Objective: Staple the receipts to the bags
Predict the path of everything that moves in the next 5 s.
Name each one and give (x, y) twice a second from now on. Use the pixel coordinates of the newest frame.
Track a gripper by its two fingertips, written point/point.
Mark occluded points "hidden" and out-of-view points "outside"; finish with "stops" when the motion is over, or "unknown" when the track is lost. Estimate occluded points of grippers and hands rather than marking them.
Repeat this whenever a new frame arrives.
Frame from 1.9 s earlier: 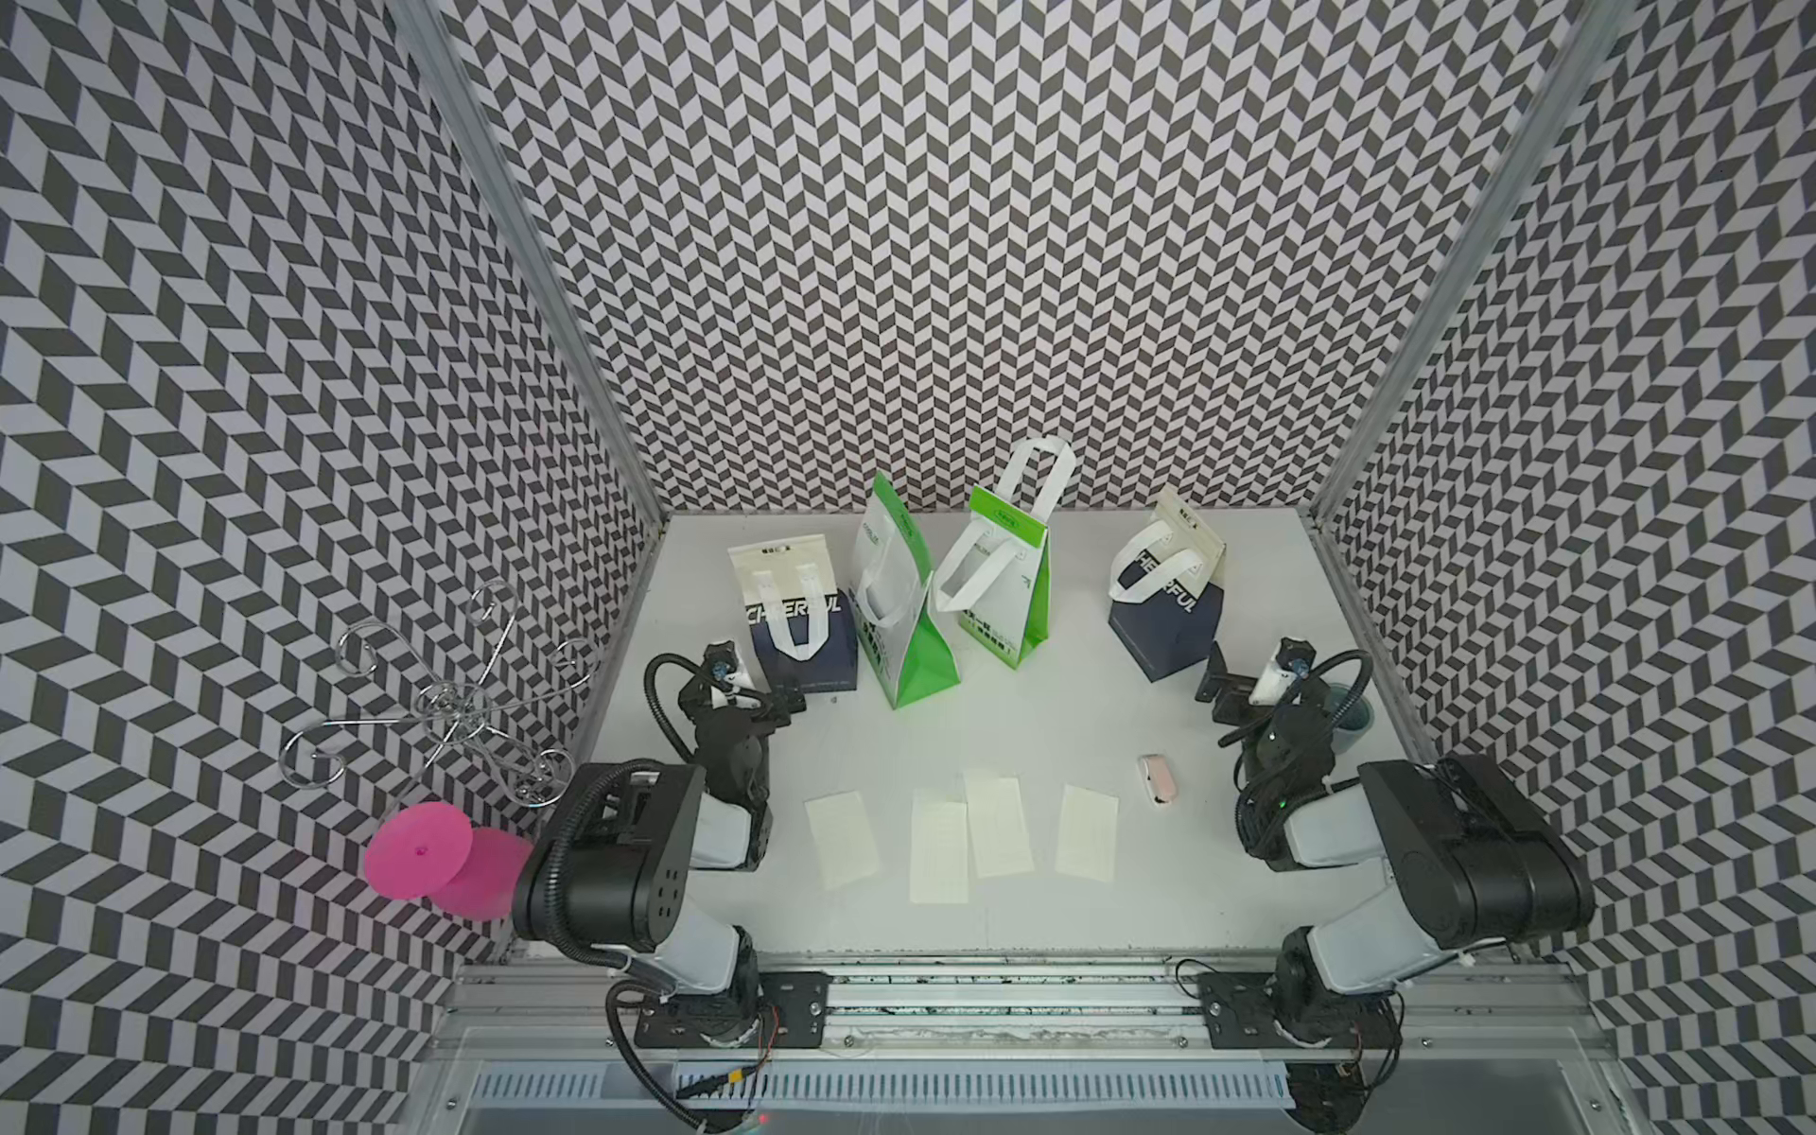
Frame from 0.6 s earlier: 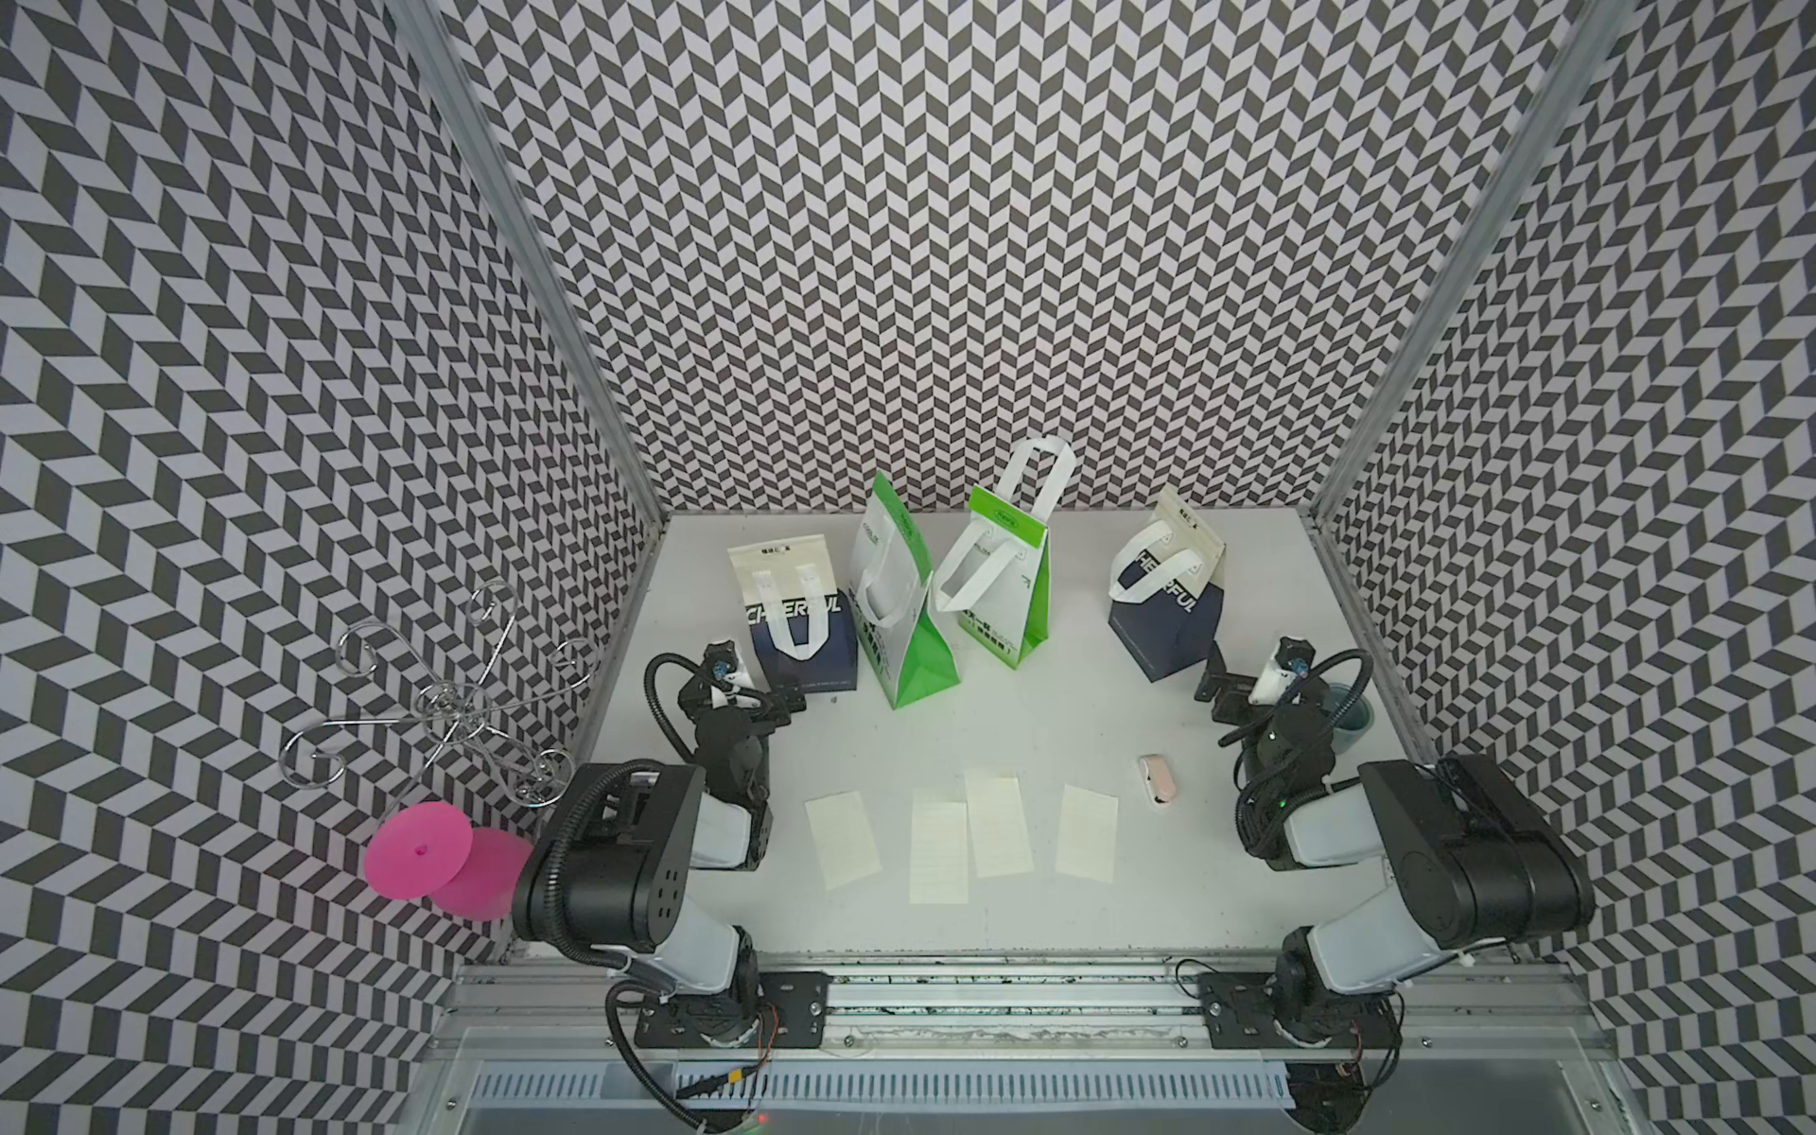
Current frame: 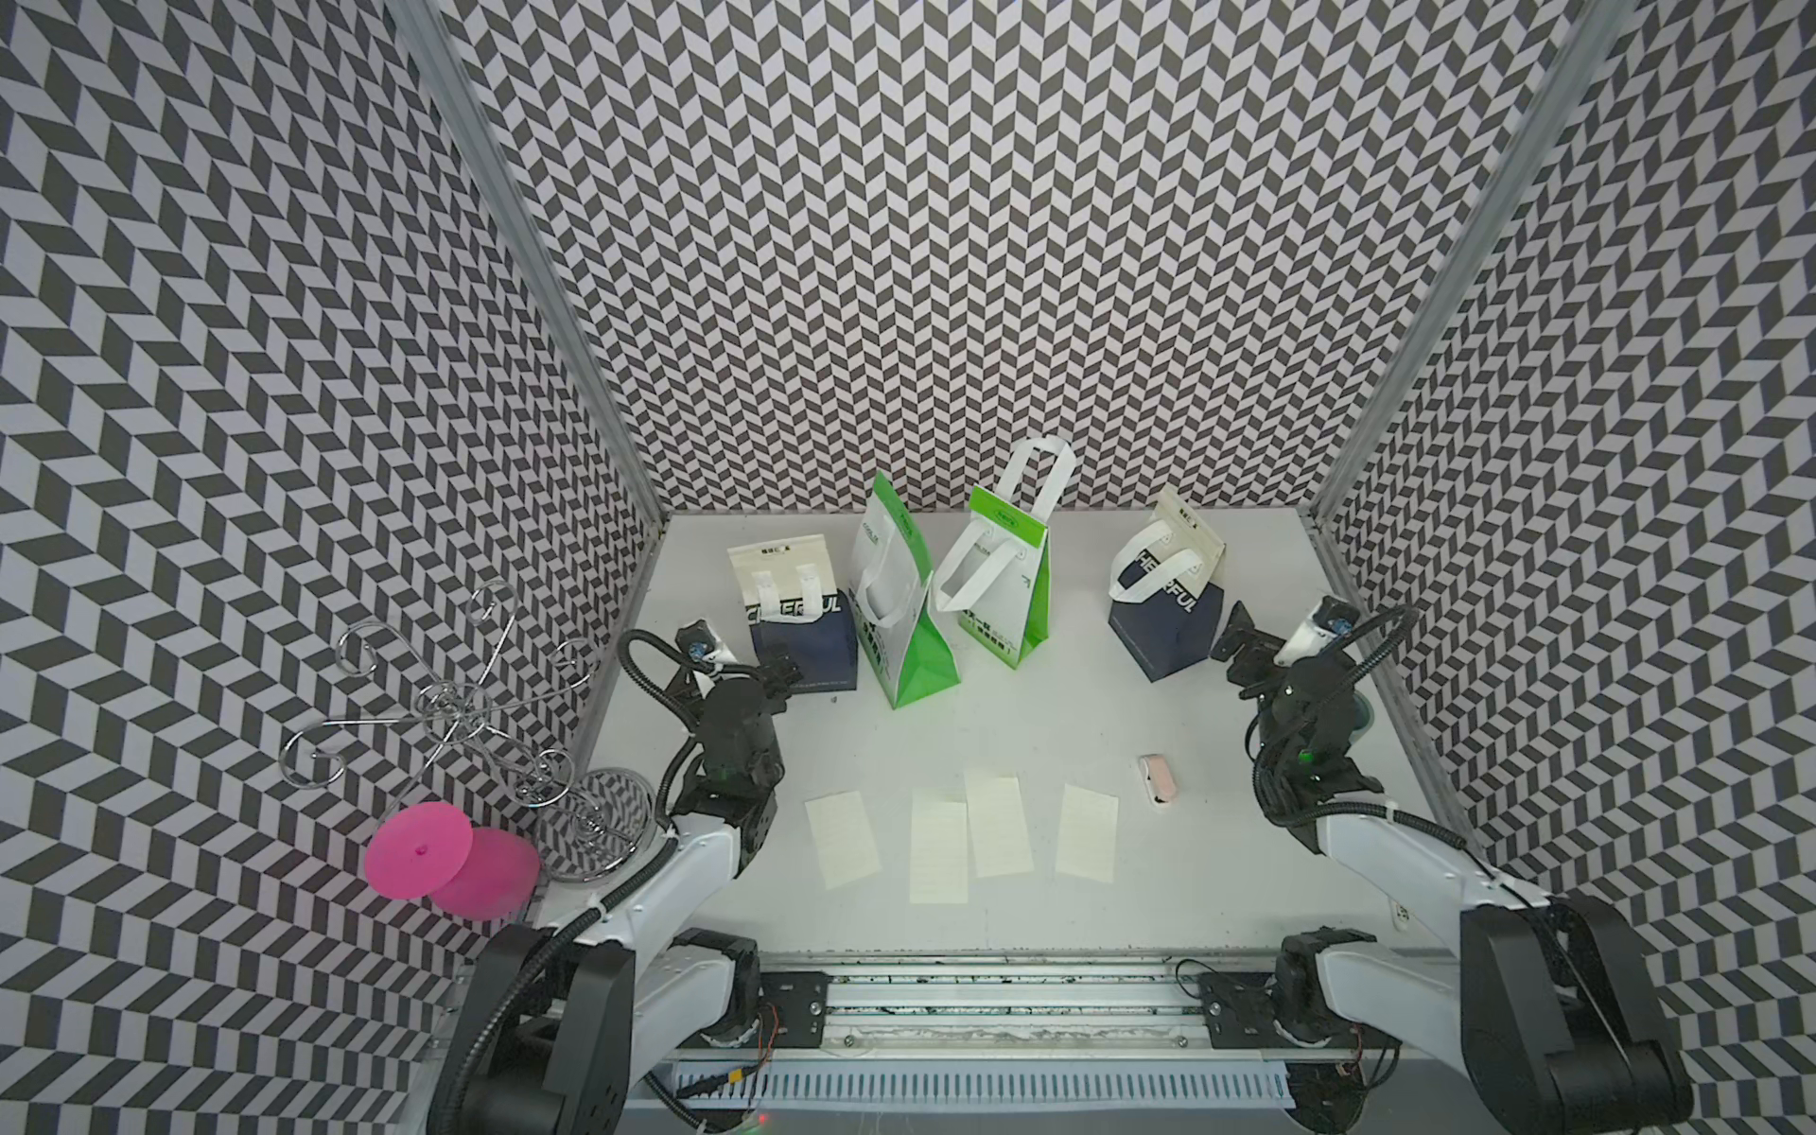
pink plastic goblet: (451, 863) (451, 863) (456, 858) (520, 821) (542, 797) (555, 803) (576, 801) stops
chrome wire cup rack: (477, 735) (477, 735) (490, 733) (521, 712) (545, 698) stops
robot's left gripper: (689, 657)/(761, 624) (669, 672)/(708, 616) (692, 630)/(726, 582) (737, 610)/(775, 573) (734, 624)/(778, 581) (735, 639)/(790, 603) (749, 650)/(809, 619) (749, 650)/(810, 622) (740, 656)/(801, 626) (762, 656)/(822, 630) (822, 667)/(877, 655)
robot's right gripper: (1238, 605)/(1310, 632) (1241, 619)/(1295, 665) (1120, 588)/(1180, 590) (1007, 616)/(1066, 591) (1008, 610)/(1070, 589) (1008, 610)/(1071, 589) (1007, 609)/(1070, 587) (1000, 615)/(1062, 592) (987, 617)/(1047, 593) (973, 611)/(1032, 587) (912, 578)/(963, 553)

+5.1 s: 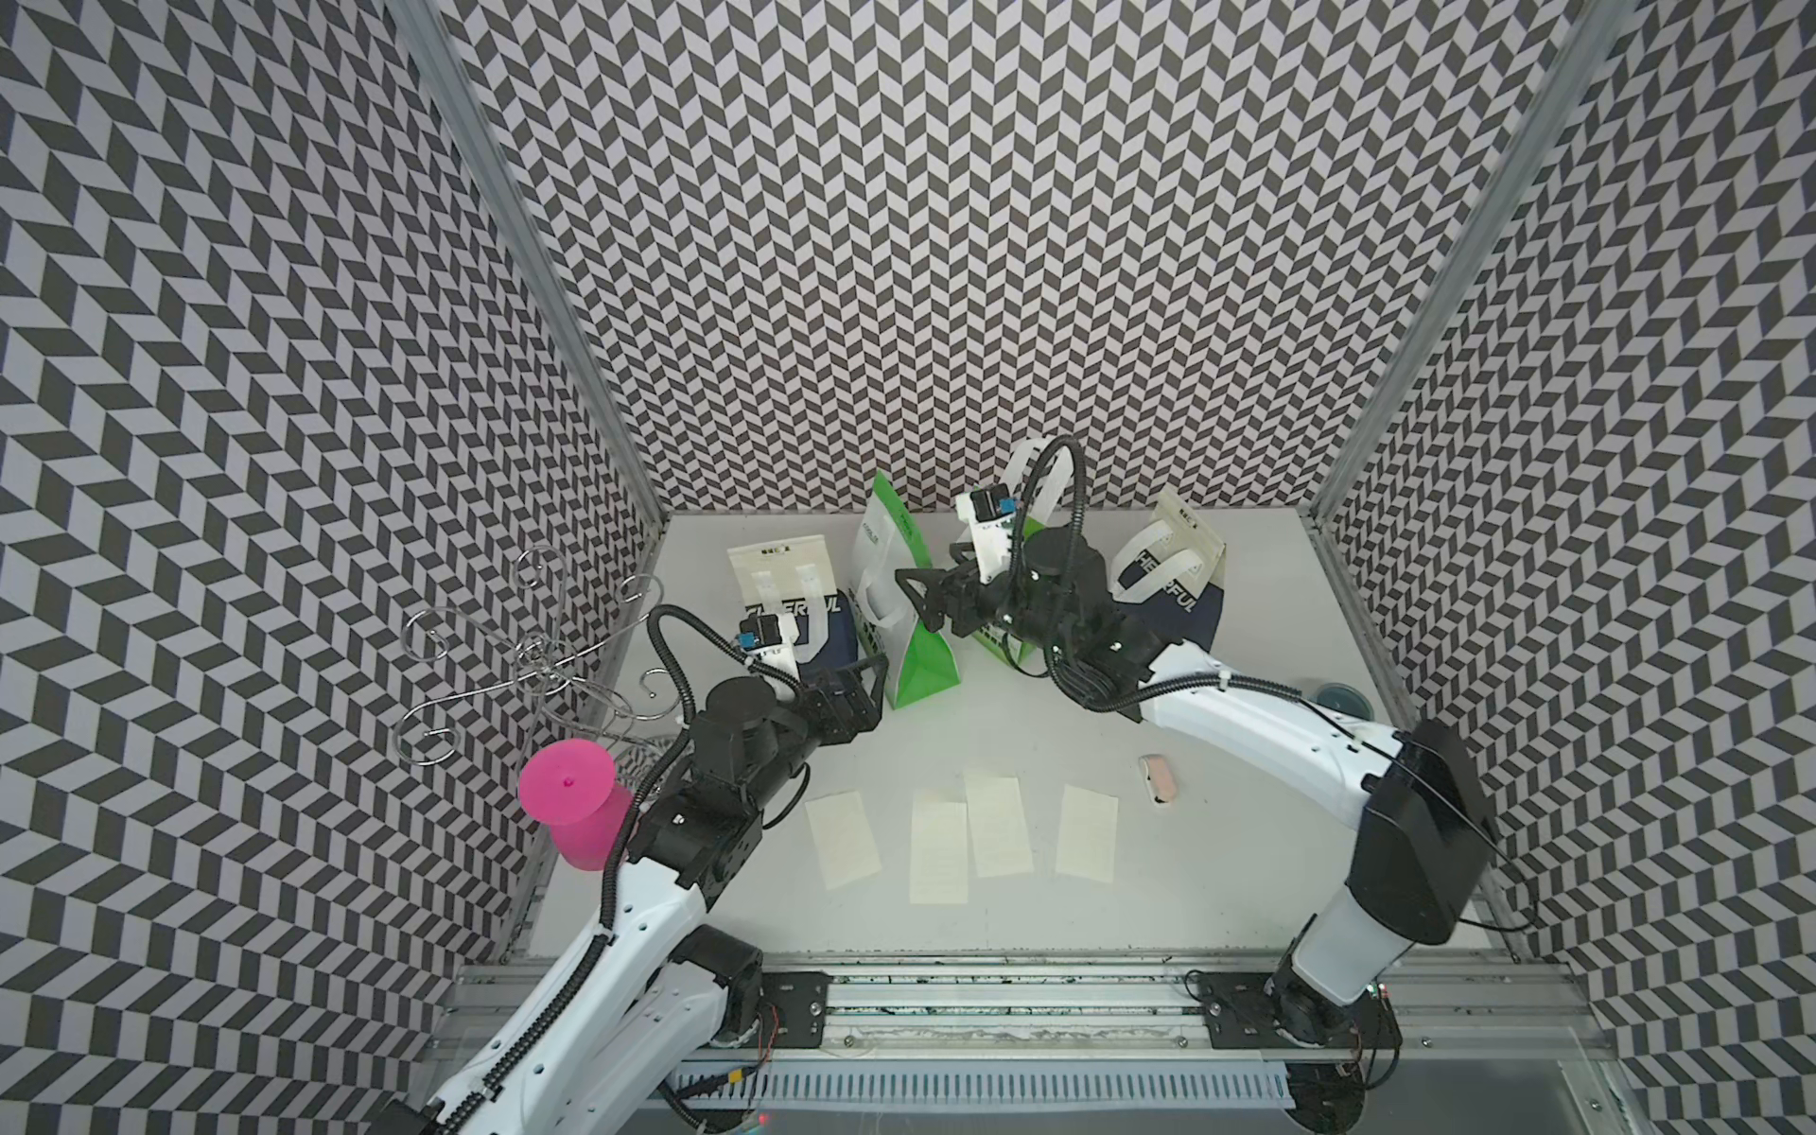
white and green paper bag: (902, 602) (902, 602) (923, 602) (957, 633) (981, 637) stops
navy and cream bag: (797, 619) (797, 619) (770, 637) stops
robot's left gripper: (828, 670)/(883, 658) (854, 680)/(909, 673) (877, 673)/(932, 673) (907, 667)/(956, 681) (913, 670)/(959, 691) (913, 674)/(960, 697) (898, 669)/(950, 691) (884, 700)/(933, 717) (886, 723)/(932, 736) stops
robot's right gripper: (901, 570)/(952, 548) (900, 573)/(923, 563) (949, 580)/(951, 579) (1018, 596)/(1019, 594) (1035, 604)/(1036, 602) (1026, 616)/(1035, 584) (1036, 607)/(1079, 568) (1052, 766)/(1115, 749) (1048, 820)/(1115, 802) (1046, 828)/(1101, 809) (1042, 821)/(1069, 810)

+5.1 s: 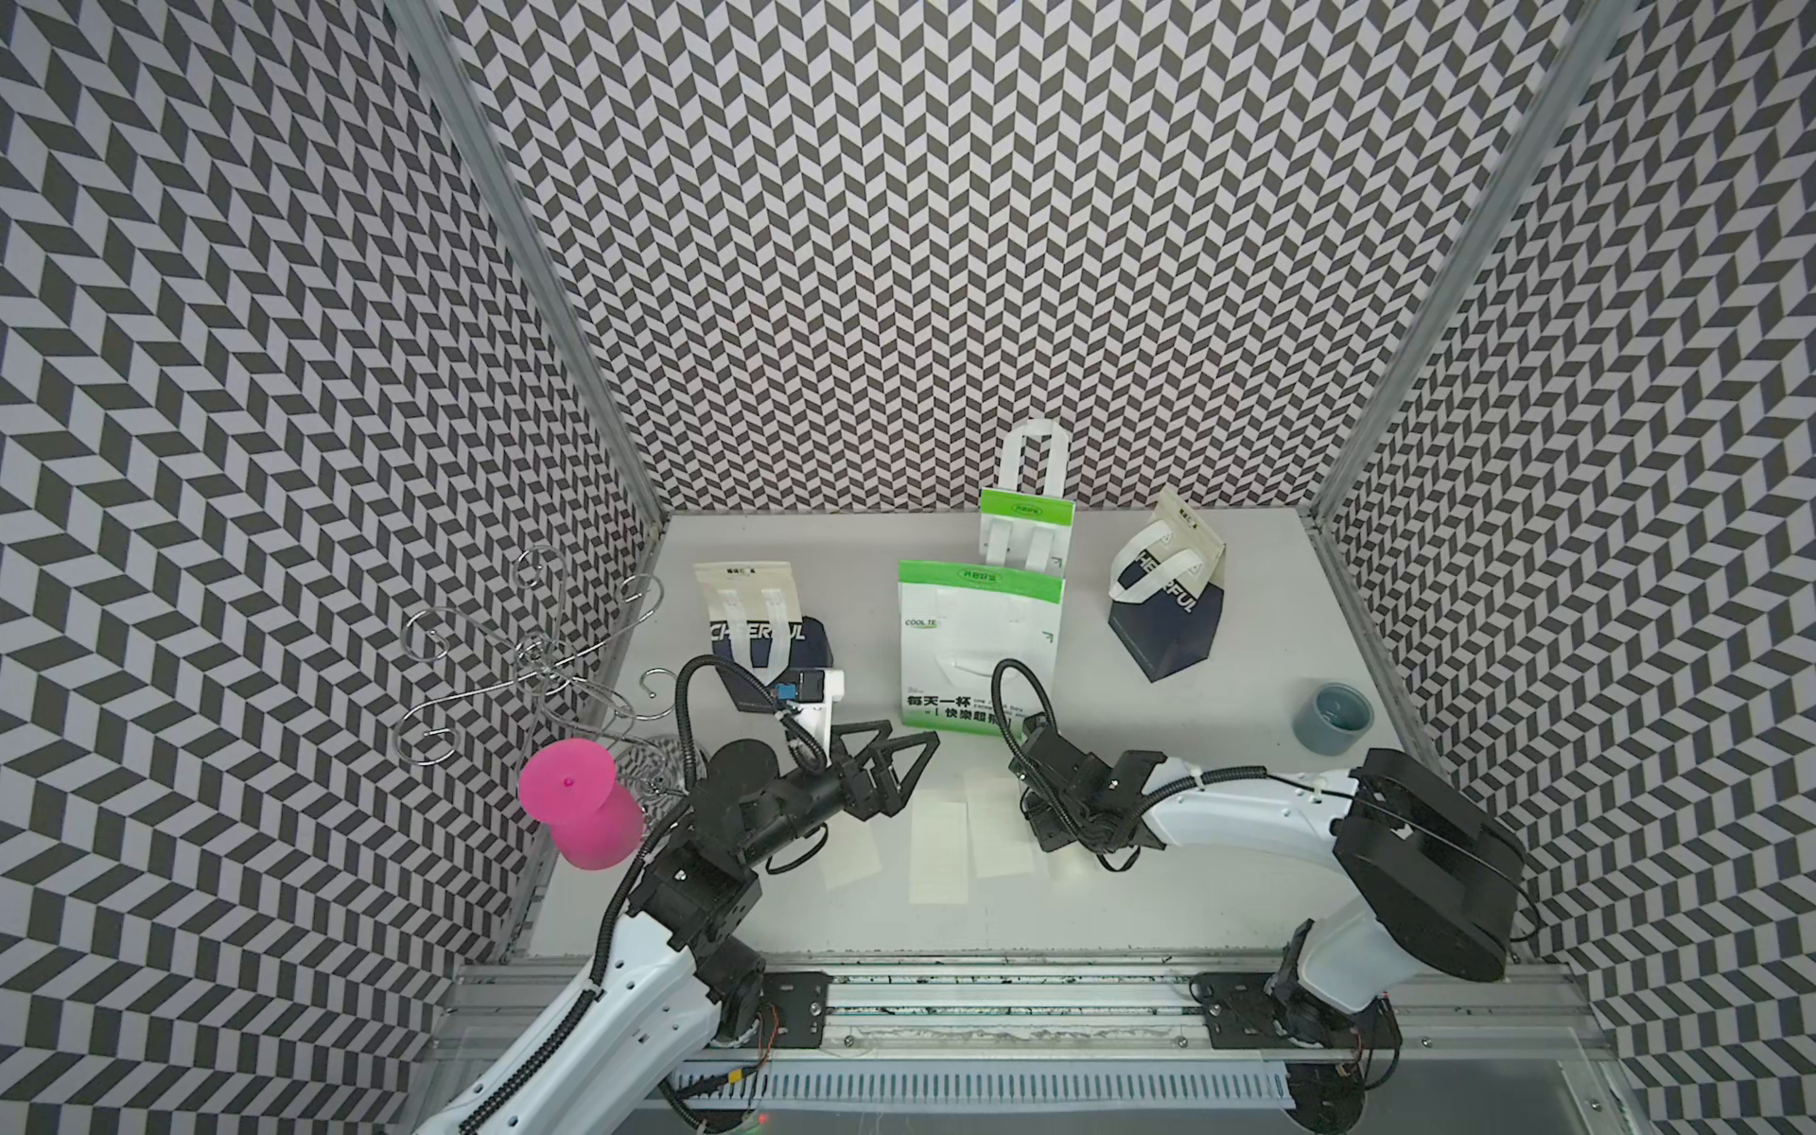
cream paper receipt: (1067, 831) (1072, 796) (1057, 743) (1038, 740) (1023, 745) (1021, 753) (1025, 763) (1036, 734) (1052, 675) (1057, 647) (1038, 653)
robot's left gripper: (893, 726)/(937, 739) (924, 735)/(957, 762) (995, 771)/(1011, 804) (1012, 771)/(1021, 795) (1021, 775)/(1024, 785) (1016, 787)/(1016, 788) (1012, 796)/(1012, 798) (973, 693)/(995, 730) (929, 527)/(979, 543) (925, 510)/(971, 517) (941, 552)/(978, 559)
robot's right gripper: (1043, 817)/(1065, 808) (1055, 781)/(1072, 776) (1037, 702)/(1054, 697) (1018, 703)/(1034, 696) (998, 715)/(1014, 706) (1019, 721)/(1061, 680) (1030, 751)/(1036, 721) (1059, 684)/(1060, 682) (1026, 658)/(1027, 656) (1057, 612)/(1059, 610) (1033, 628)/(1034, 628)

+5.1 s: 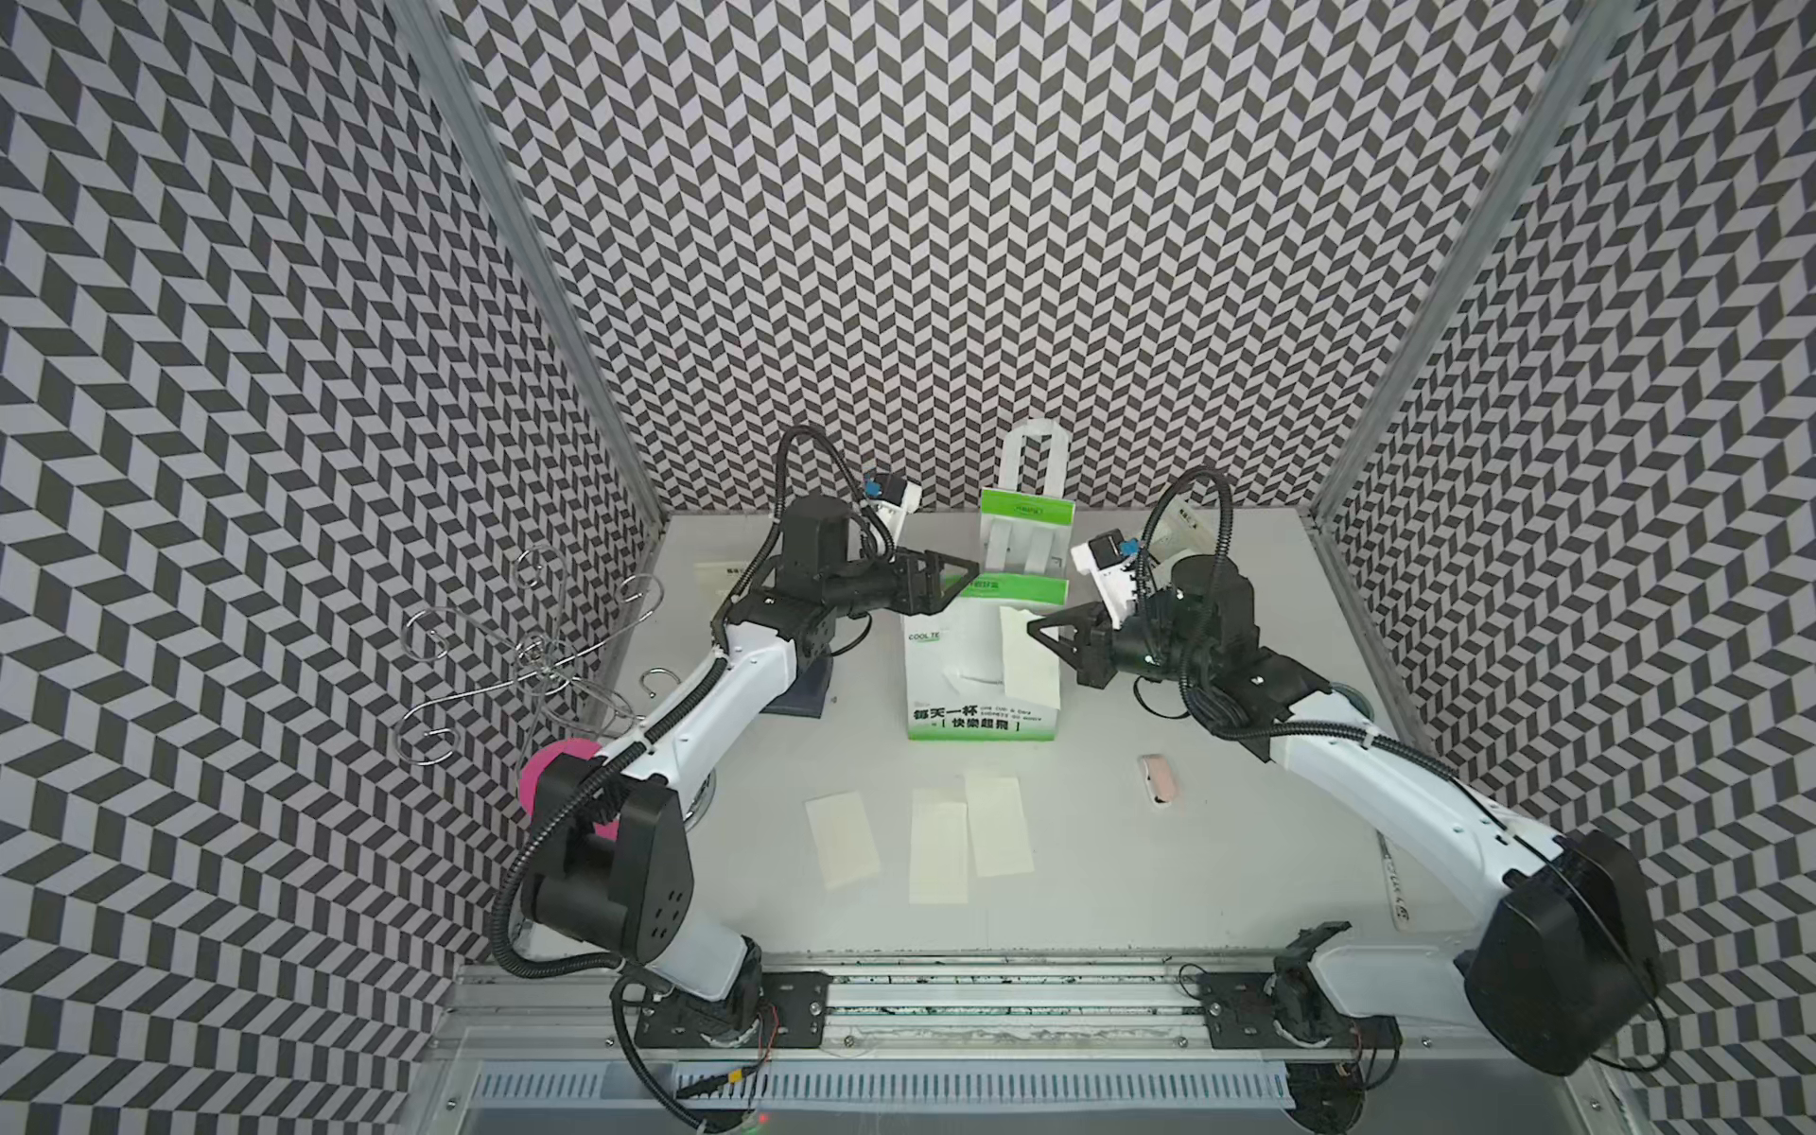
cream paper receipt: (1033, 655) (1012, 645) (992, 636) (986, 636) (985, 636) (985, 634) (986, 631) (986, 625) (982, 616) stops
robot's left gripper: (942, 561)/(978, 569) (943, 557)/(977, 573) (943, 558)/(973, 580) (948, 562)/(971, 581) (957, 577)/(975, 592) (960, 579)/(974, 591) (964, 583)/(972, 589) (969, 587)/(971, 588) (960, 585)/(962, 587) stops
robot's right gripper: (1028, 627)/(1029, 626) (990, 603)/(992, 602) (986, 601)/(987, 600) (982, 595)/(983, 593) (980, 595)/(982, 594) (979, 594)/(981, 593) (980, 592)/(981, 591) (980, 585)/(982, 584) (1003, 590)/(1040, 575) (1070, 676)/(1119, 671) (1118, 739)/(1170, 743)

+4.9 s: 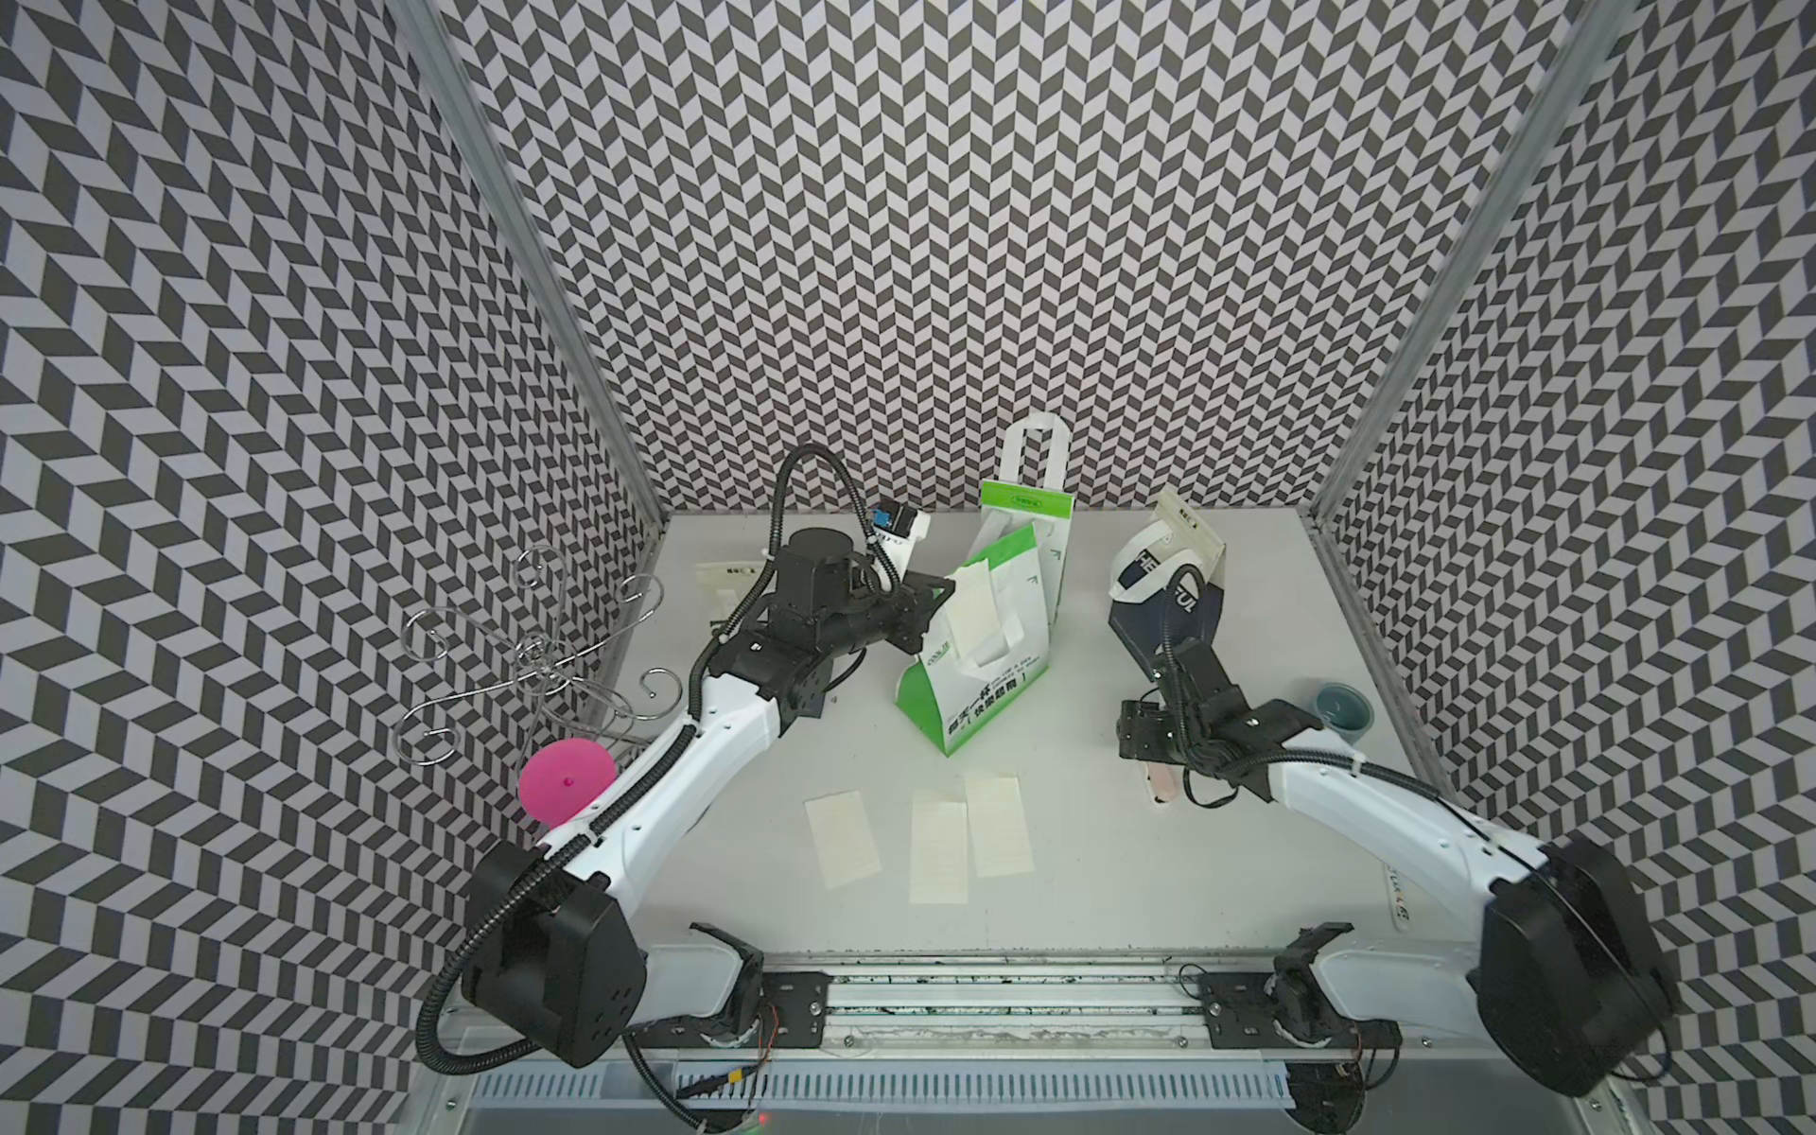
cream paper receipt: (973, 613) (979, 616) (981, 618) (987, 622) (999, 635) stops
small pink stapler: (1158, 777) (1158, 777) (1158, 777) hidden hidden (1019, 586) (1011, 565) (1007, 559) (1004, 565) (1002, 573) (1010, 579)
robot's left gripper: (952, 585)/(955, 586) (955, 587)/(958, 589) (956, 588)/(959, 589) (962, 593)/(965, 594) (975, 603)/(978, 605) stops
robot's right gripper: (1119, 727)/(1172, 733) (1132, 755)/(1176, 755) (1134, 767)/(1170, 765) (1136, 747)/(1154, 746) (1047, 620)/(1063, 615) (1004, 570)/(1018, 563) (996, 558)/(1011, 554) (999, 545)/(1014, 540) (993, 555)/(1008, 551) stops

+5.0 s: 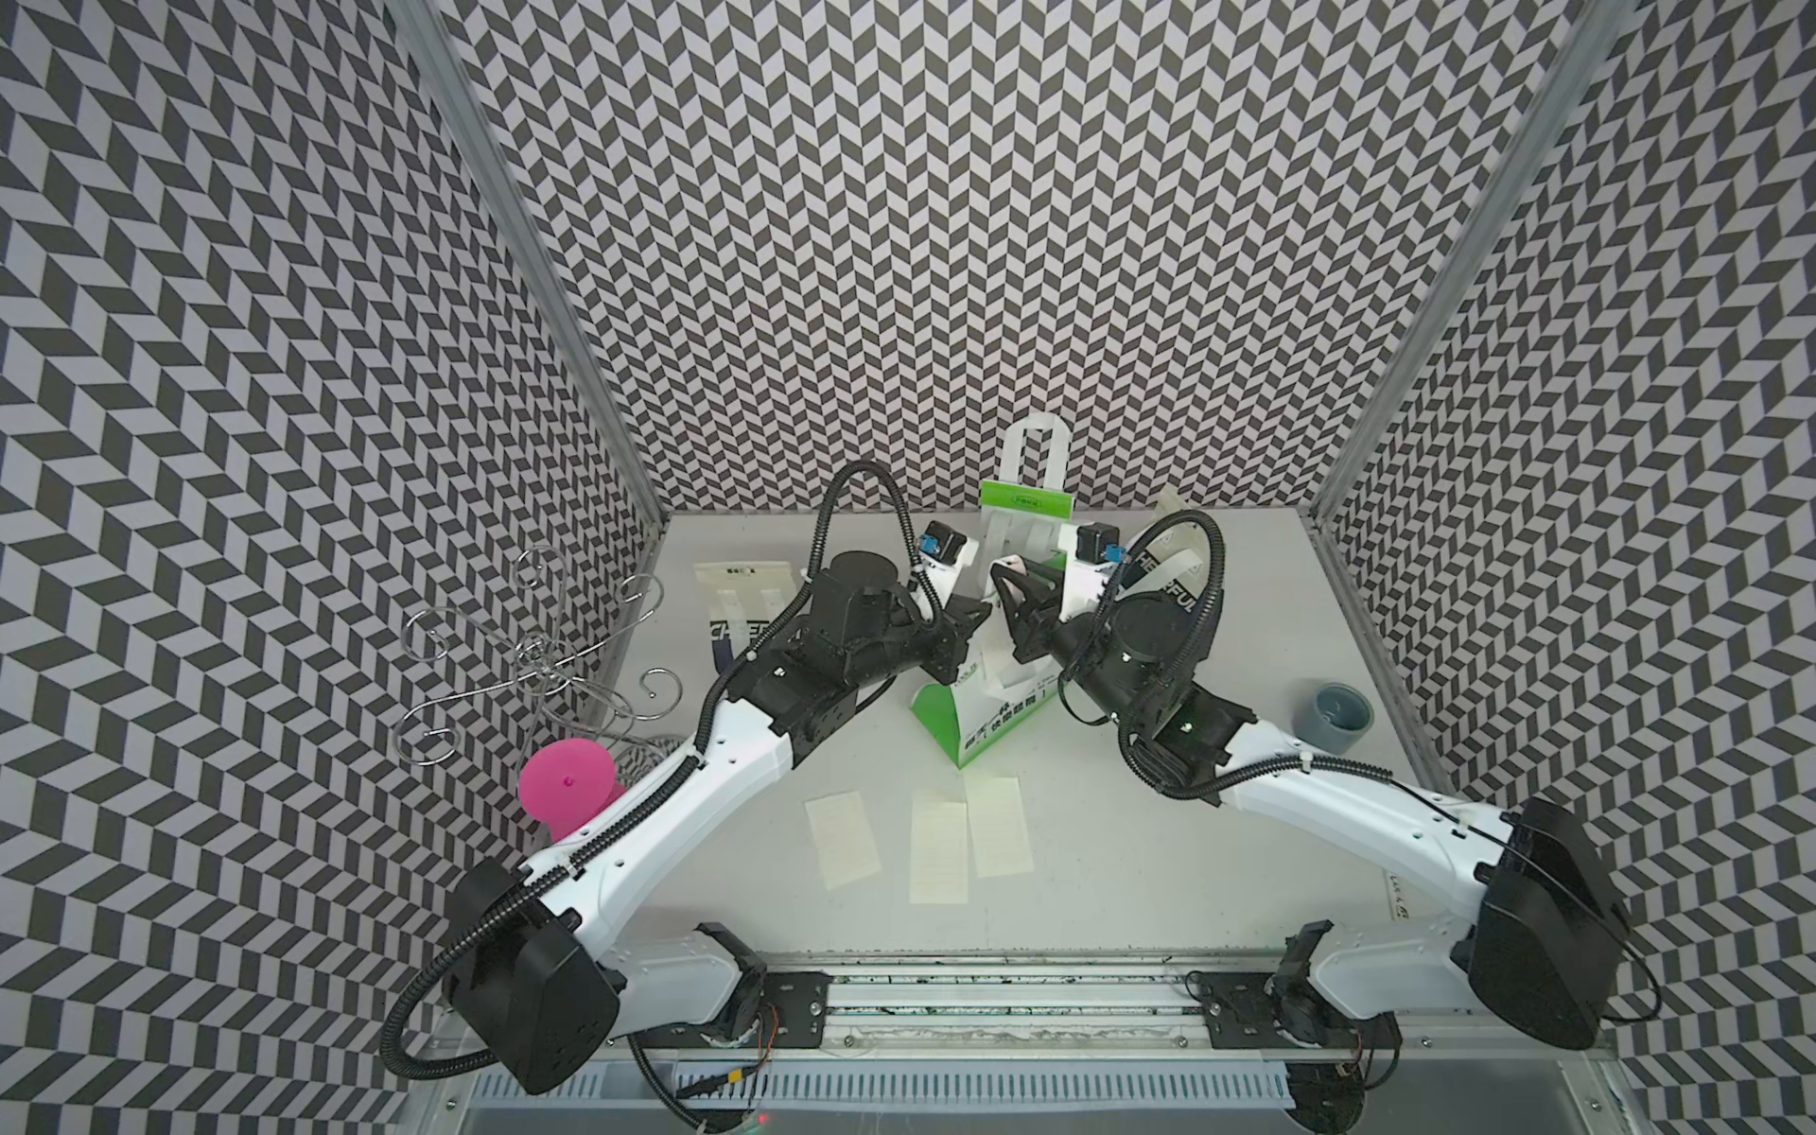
white and green paper bag: (993, 661) (996, 670) (1022, 700) (1040, 746) (1041, 777) (1030, 781) (1030, 773) (1039, 760) (1032, 726) stops
cream paper receipt: (1002, 636) (1007, 644) (1021, 685) (1034, 733) (1039, 765) (1033, 774) (1031, 762) (1033, 741) (1033, 703) (1031, 695) (1027, 690)
small pink stapler: (1010, 579) (1016, 599) (1028, 643) (1040, 697) (1048, 731) (1050, 736) (1049, 724) (1047, 707) (1036, 644) (1045, 618) (1073, 576)
robot's left gripper: (987, 607)/(990, 609) (994, 618)/(997, 620) (1000, 641)/(1001, 644) (1025, 710)/(1025, 714) (1021, 734)/(1021, 738) (1021, 742)/(1021, 746) (1018, 748)/(1018, 753) (1014, 706)/(1015, 710) (1013, 663)/(1015, 666) stops
robot's right gripper: (994, 568)/(1011, 563) (997, 609)/(1038, 594) (1064, 613)/(1119, 577) (1058, 682)/(1102, 621) (1029, 756)/(1057, 679) (1020, 760)/(1040, 695) (1021, 747)/(1029, 721) (1037, 672)/(1081, 606) (1005, 644)/(1045, 607) (1009, 624)/(1026, 612) (1072, 561)/(1091, 554)

